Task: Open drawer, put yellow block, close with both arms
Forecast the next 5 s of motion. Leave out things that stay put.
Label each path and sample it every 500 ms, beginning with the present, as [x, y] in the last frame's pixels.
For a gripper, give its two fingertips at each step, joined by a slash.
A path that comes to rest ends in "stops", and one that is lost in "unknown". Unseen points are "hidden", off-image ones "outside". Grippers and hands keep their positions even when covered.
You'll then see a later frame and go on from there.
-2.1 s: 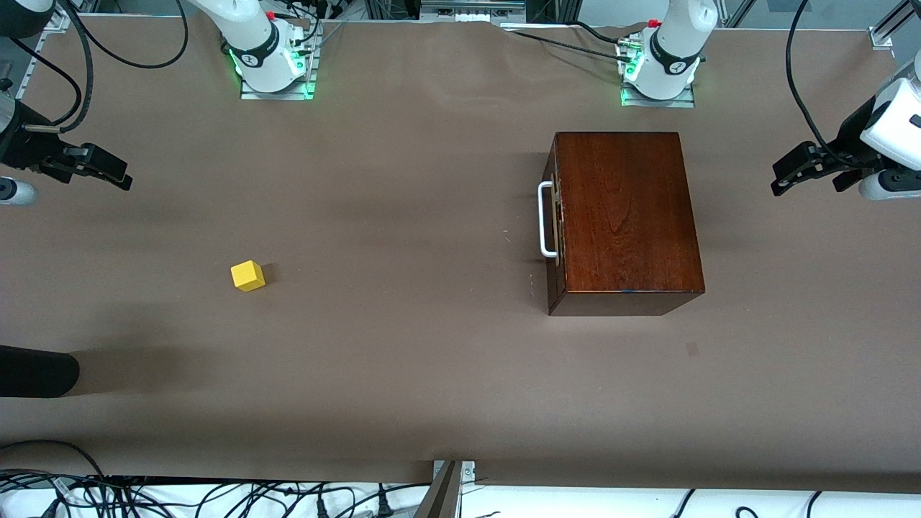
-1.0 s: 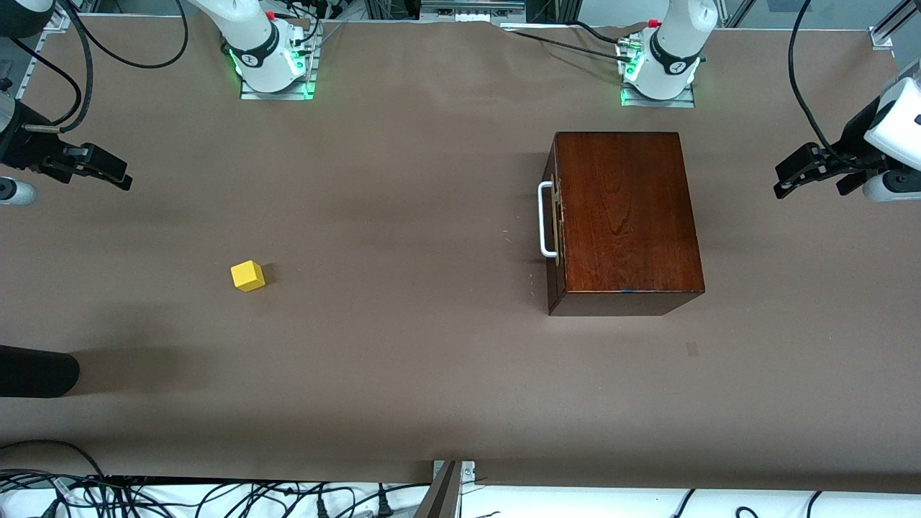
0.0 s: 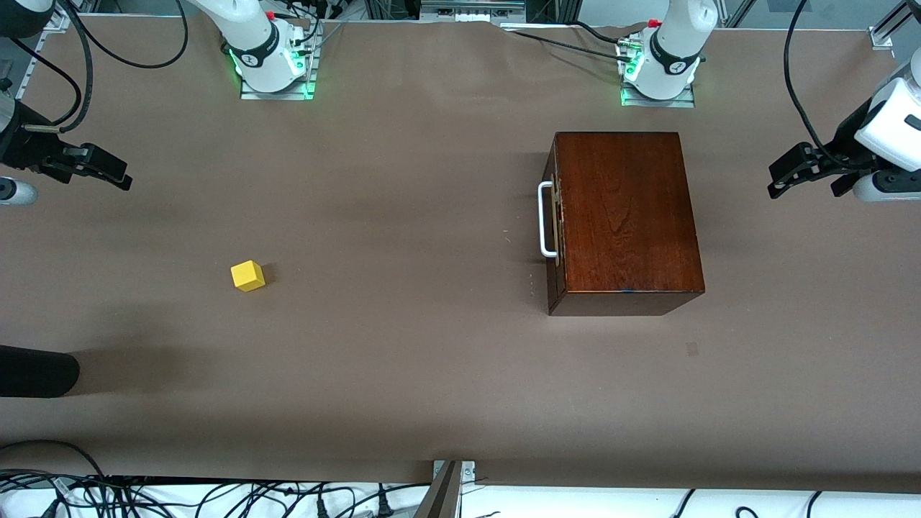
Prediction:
robot's left gripper: [772, 192]/[831, 190] [761, 191]/[820, 191] [753, 183]/[813, 184] [666, 178]/[723, 182] [560, 181]/[612, 183] [505, 181]/[552, 182] [493, 193]/[534, 193] [504, 210]/[545, 208] [501, 216]/[541, 214] [504, 222]/[545, 220] [505, 227]/[545, 225]

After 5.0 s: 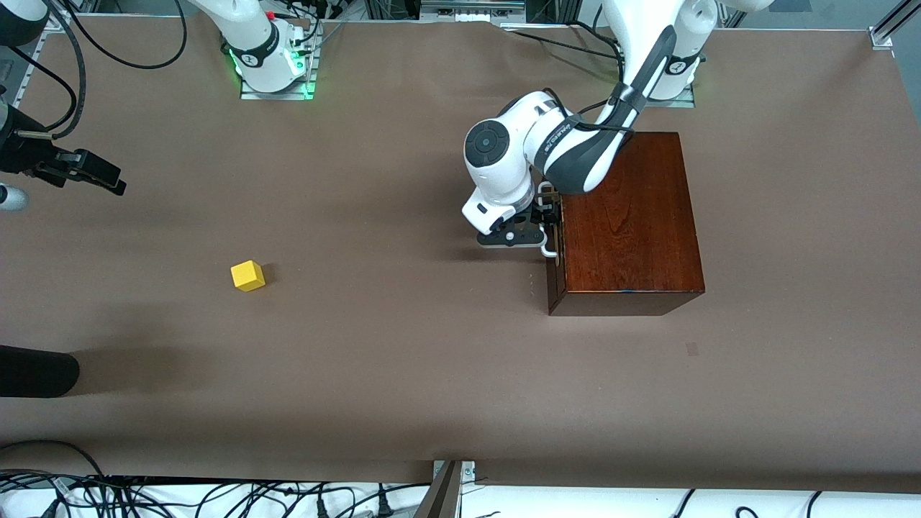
wooden drawer with white handle: [614, 220] [612, 220] [598, 220] [583, 220] [568, 220] [556, 220] [549, 220] [545, 220] [542, 220] stops
robot's left gripper: [505, 227]/[545, 225] [501, 225]/[540, 222] [485, 221]/[524, 218] [466, 220]/[505, 216] [455, 218]/[493, 215] [442, 210]/[480, 206] [440, 211]/[478, 206] [432, 208]/[470, 203] [422, 190]/[462, 184] [451, 188]/[496, 179] [552, 202]/[605, 191]
robot's right gripper: [66, 182]/[121, 190] [75, 189]/[129, 196] [94, 201]/[146, 205] [116, 215]/[165, 217] [150, 236]/[196, 231] [185, 254]/[227, 240] [202, 266]/[240, 247] [218, 277]/[255, 260] [227, 283]/[262, 265] [232, 285]/[263, 269] [239, 283]/[259, 273]

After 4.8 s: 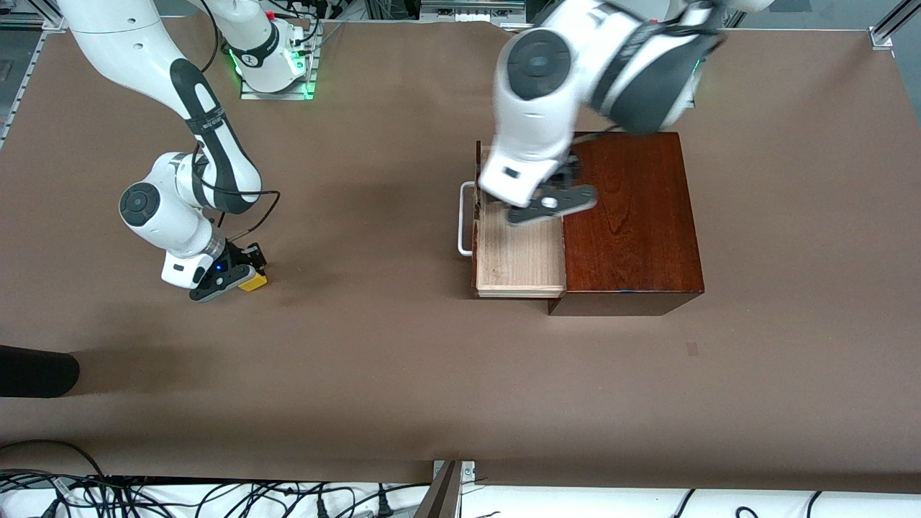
yellow block: [249, 276] [244, 279] [230, 275] [247, 268] [276, 255] [332, 231] [398, 211] [452, 205] [491, 206] [512, 213] [515, 220]
robot's left gripper: [503, 201]/[552, 187] [624, 194]/[680, 188] [740, 181]/[798, 179] [752, 183]/[809, 181] [766, 191]/[823, 188] [765, 191]/[822, 189] [766, 193]/[823, 191] [765, 197]/[822, 195] [781, 198]/[837, 194] stops
robot's right gripper: [238, 283]/[260, 272] [235, 286]/[256, 275] [218, 283]/[241, 270] [236, 277]/[259, 262] [259, 264]/[284, 248] [318, 240]/[342, 221] [385, 222]/[406, 200] [450, 209]/[465, 186] [480, 216]/[491, 193] [507, 227]/[514, 205] [512, 233]/[518, 211]

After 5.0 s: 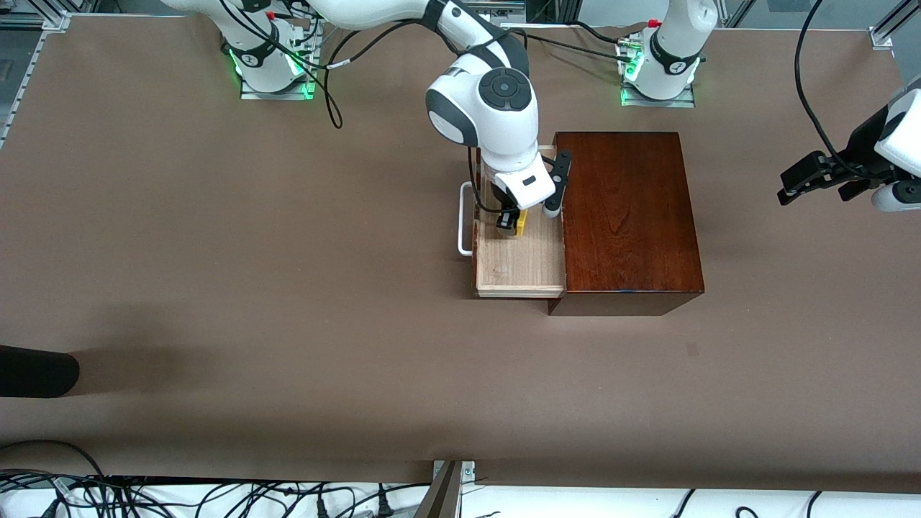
robot's left gripper: [782, 199]/[839, 194] [783, 199]/[840, 195] [783, 199]/[840, 195] [784, 199]/[840, 195] [784, 199]/[840, 195] [784, 199]/[840, 195] [784, 199]/[840, 195] [784, 200]/[840, 196] [771, 207]/[828, 204] [704, 201]/[761, 201] [593, 202]/[645, 198]
robot's right gripper: [512, 233]/[518, 211] [521, 230]/[526, 209] [524, 229]/[529, 209] [524, 231]/[528, 211] [521, 237]/[528, 206] [499, 233]/[510, 197] [420, 253]/[446, 212] [317, 281]/[358, 243] [215, 246]/[269, 227] [134, 219]/[188, 214] [87, 188]/[139, 191]

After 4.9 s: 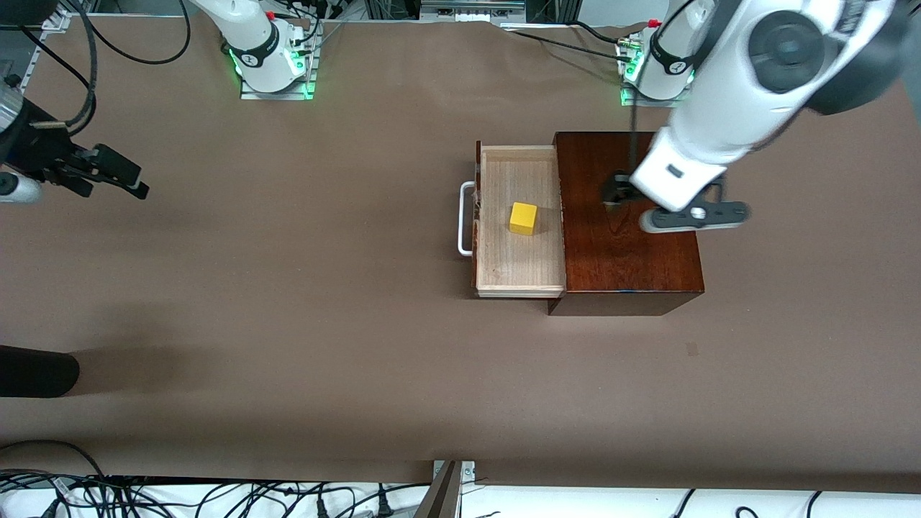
yellow block: [522, 219] [522, 219] [522, 219] [522, 219] [522, 219] [522, 219] [522, 219] [522, 219] [522, 219] [539, 220] [549, 220]
wooden drawer with white handle: [537, 220] [537, 220] [537, 220] [537, 220] [537, 220] [537, 220] [537, 220] [537, 220] [537, 220] [555, 221] [566, 222]
robot's left gripper: [609, 205]/[663, 201] [500, 200]/[548, 194] [458, 205]/[501, 201] [446, 208]/[489, 206] [433, 205]/[474, 193] [416, 195]/[448, 171] [427, 204]/[437, 195] [448, 220]/[448, 220] [452, 224]/[452, 223] [467, 228]/[468, 228] [475, 228]/[476, 228]
robot's right gripper: [92, 192]/[144, 195] [65, 179]/[118, 185] stops

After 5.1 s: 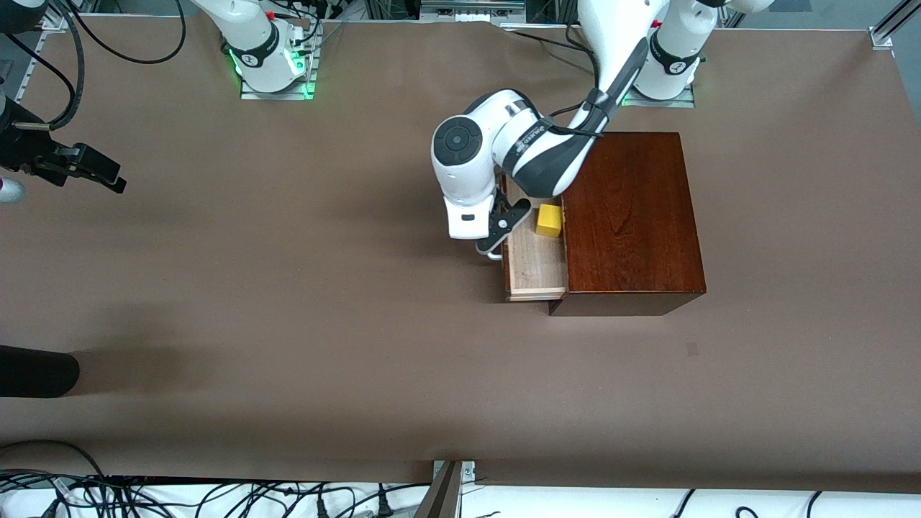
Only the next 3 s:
wooden drawer with white handle: [567, 222] [593, 221] [611, 220] stops
robot's left gripper: [479, 228]/[479, 227] [513, 233]/[513, 233] [530, 239]/[530, 239] [533, 241]/[534, 240] [508, 230]/[530, 214] [570, 238]/[613, 215] [705, 209]/[759, 200]

